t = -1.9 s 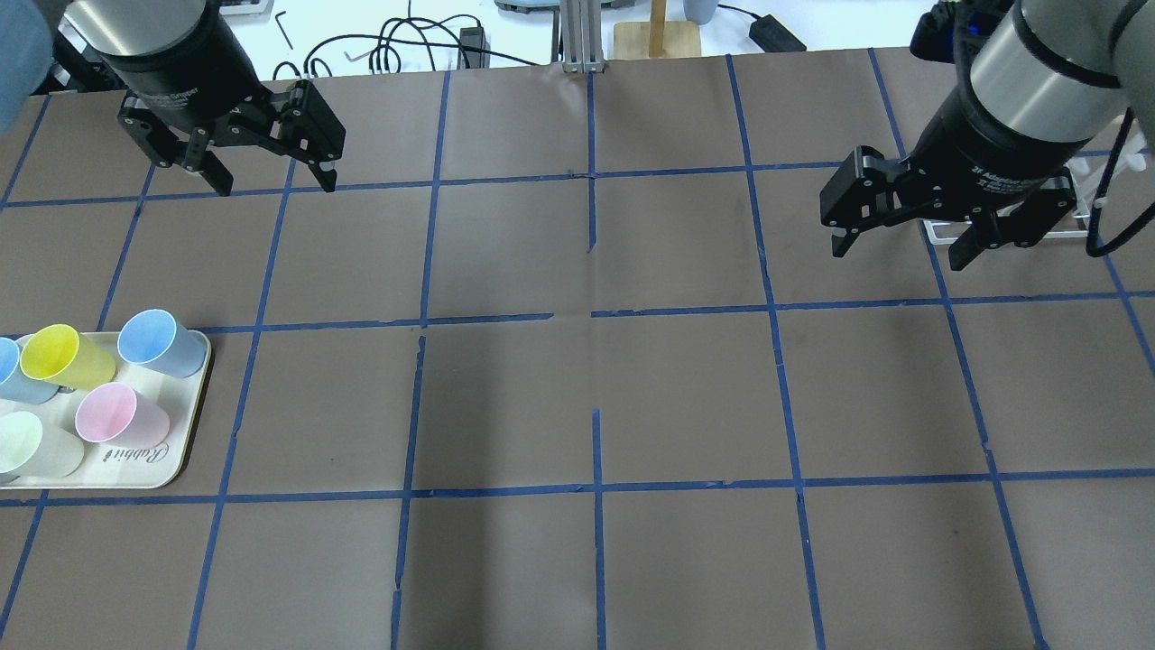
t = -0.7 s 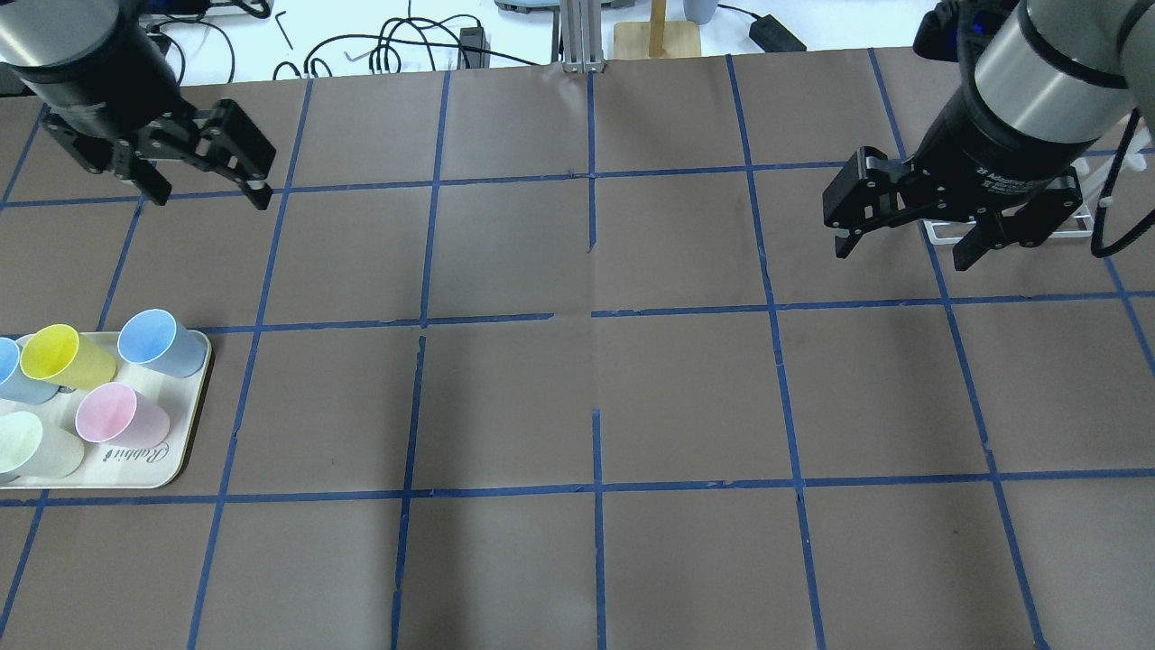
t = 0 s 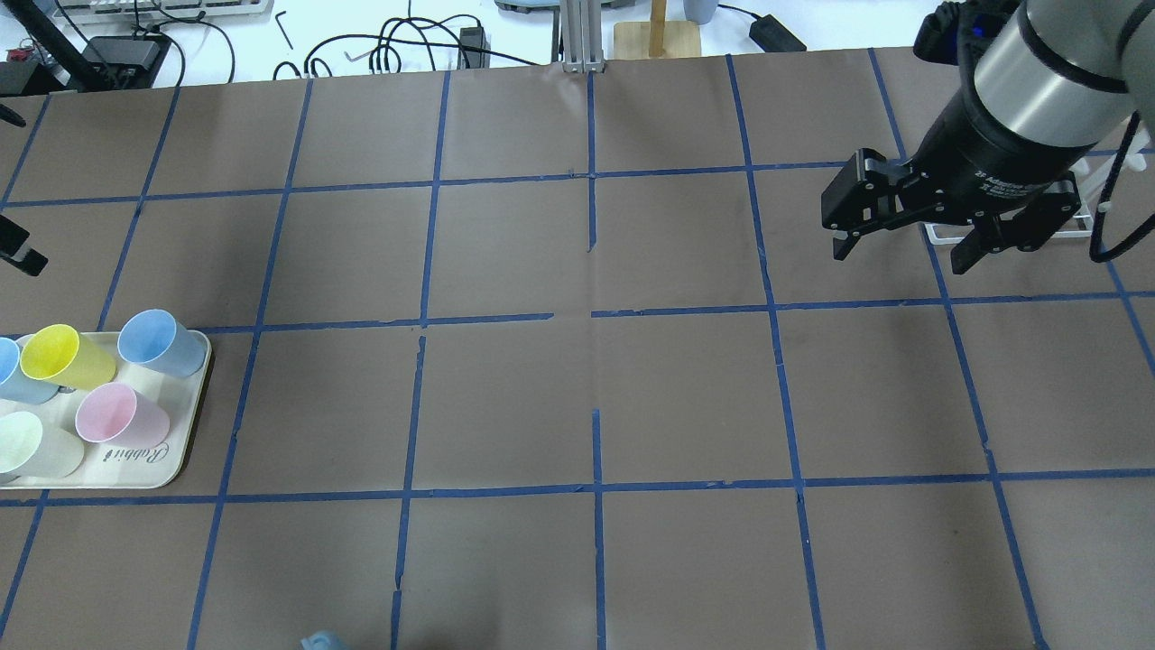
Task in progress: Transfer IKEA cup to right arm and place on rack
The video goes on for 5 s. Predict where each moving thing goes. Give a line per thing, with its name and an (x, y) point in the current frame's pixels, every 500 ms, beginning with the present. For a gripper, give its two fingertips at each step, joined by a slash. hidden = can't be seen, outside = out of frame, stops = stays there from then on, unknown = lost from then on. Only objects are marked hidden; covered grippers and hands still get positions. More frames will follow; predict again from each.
yellow plastic cup: (69, 358) (69, 358) (69, 358) (69, 358) (69, 358) (69, 358) (69, 358) (69, 357) (74, 352) (64, 336) (60, 293)
robot's left gripper: outside/(41, 262) outside/(26, 301) (3, 311)/(45, 329) (15, 330)/(55, 347) (26, 334)/(64, 351) (42, 340)/(68, 352) (46, 344)/(69, 355) (47, 341)/(67, 351) (58, 343)/(61, 345) (47, 333)/(48, 333) (38, 293)/(39, 293)
robot's right gripper: (842, 251)/(949, 264) (840, 247)/(947, 261) (833, 251)/(936, 266) (780, 199)/(857, 235) (740, 129)/(791, 189) (708, 115)/(741, 185) (690, 99)/(700, 172) (683, 115)/(681, 181) (681, 103)/(669, 175) (653, 124)/(646, 204) (651, 124)/(645, 207)

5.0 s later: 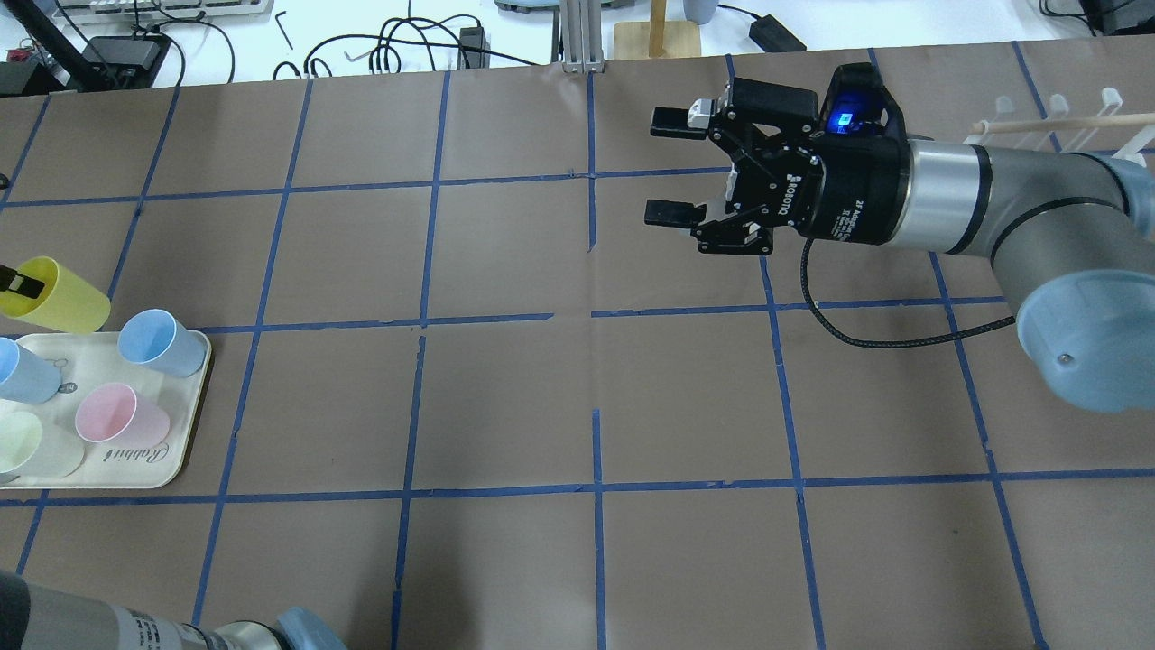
yellow plastic cup: (56, 296) (115, 253) (281, 164) (444, 160) (516, 203) (542, 202) (562, 193) (568, 188) stops
robot's left gripper: (36, 297)/(37, 297) (117, 246)/(117, 246) (256, 187)/(255, 186) (421, 172)/(420, 171) (507, 229)/(507, 228) (538, 220)/(538, 219) (558, 213)/(558, 211) stops
robot's right gripper: (651, 124)/(645, 207) (653, 121)/(646, 204) (655, 118)/(647, 205) (647, 128)/(639, 217) (624, 139)/(619, 231) (620, 144)/(615, 237) (608, 140)/(603, 239) (607, 133)/(601, 238) (598, 135)/(594, 228) stops

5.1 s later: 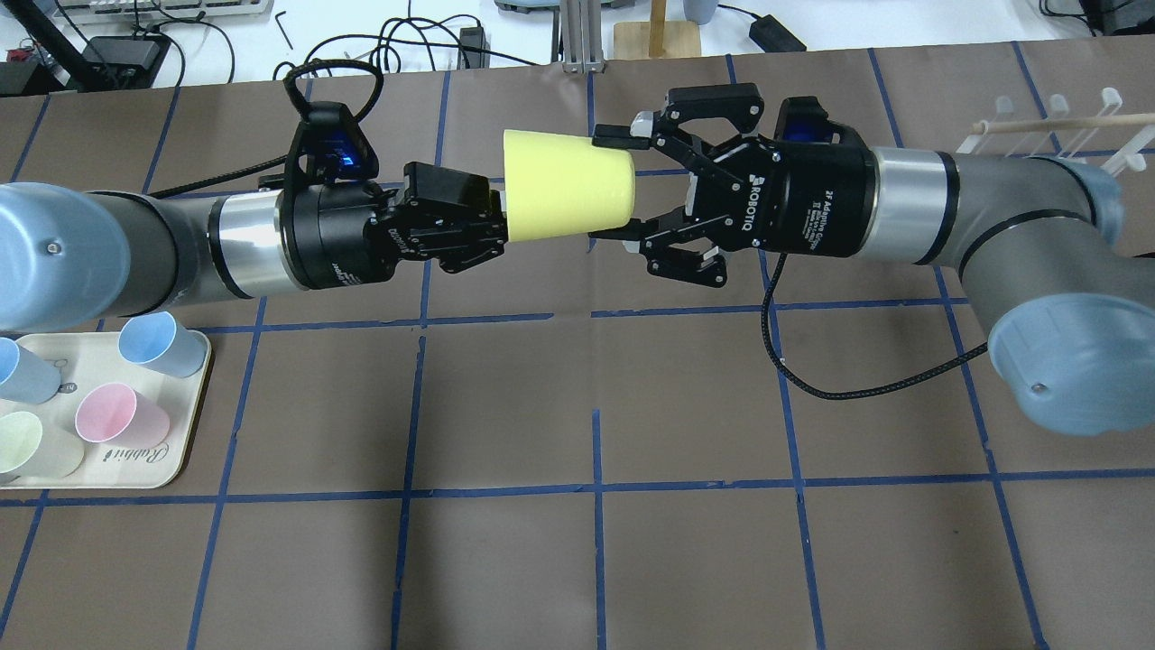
yellow plastic cup: (567, 184) (568, 180) (576, 161) (613, 185) (703, 240) (832, 277) (927, 255) (1011, 216) (1039, 166) (1041, 172) (1039, 180)
robot's left gripper: (559, 211)/(558, 208) (547, 221)/(541, 178) (461, 210)/(449, 148) (353, 249)/(368, 194) (287, 260)/(358, 241) (270, 222)/(360, 226) (241, 200)/(334, 201) (232, 192)/(323, 187) (224, 180)/(318, 176) (233, 172)/(327, 168) (237, 175)/(332, 170)
robot's right gripper: (594, 140)/(590, 221) (594, 140)/(590, 219) (600, 116)/(594, 199) (640, 129)/(640, 204) (699, 202)/(732, 250) (817, 250)/(871, 272) (945, 236)/(1006, 231) (1003, 199)/(1060, 183) (1019, 156)/(1075, 138) (1025, 157)/(1079, 142) (1020, 165)/(1072, 151)

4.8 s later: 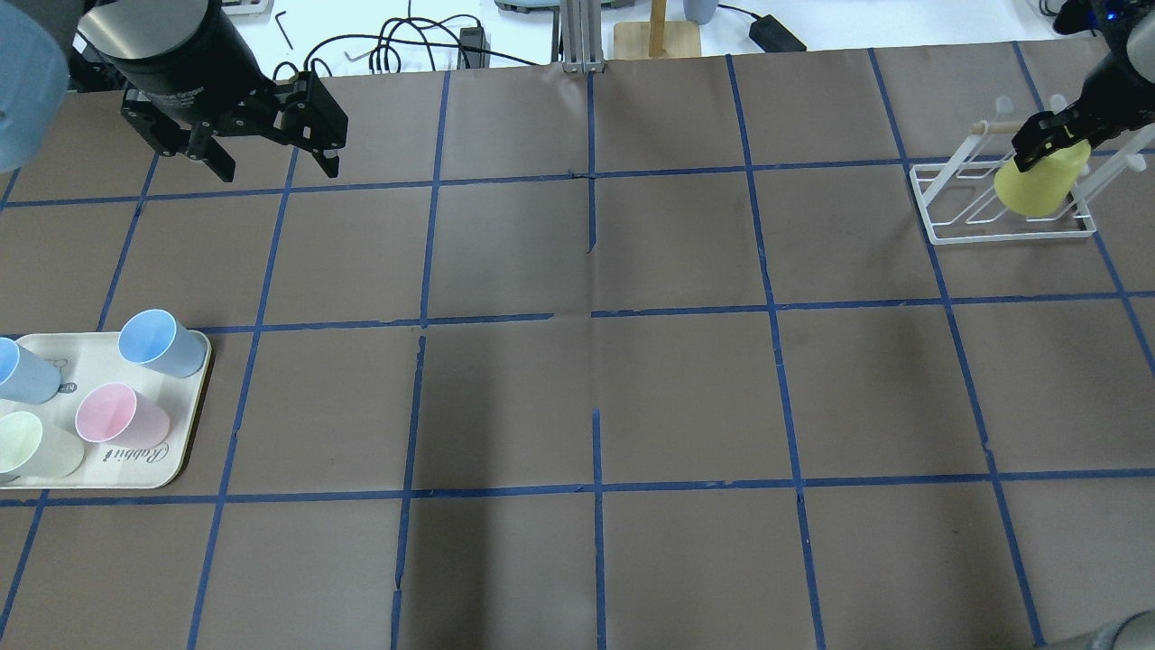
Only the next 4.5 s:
yellow plastic cup: (1041, 179) (1035, 182) (1019, 194) (1011, 200) (1012, 200) (1012, 200) (1012, 200) (1012, 200) hidden hidden
robot's right gripper: (1022, 164)/(1074, 150) (1016, 168)/(1066, 155) (1001, 182)/(1050, 170) (995, 182)/(1060, 166) (1021, 166)/(1097, 148) (1027, 181)/(1125, 174) (905, 227)/(1010, 221) (828, 271)/(931, 265) (833, 300)/(936, 294) (844, 299)/(949, 296)

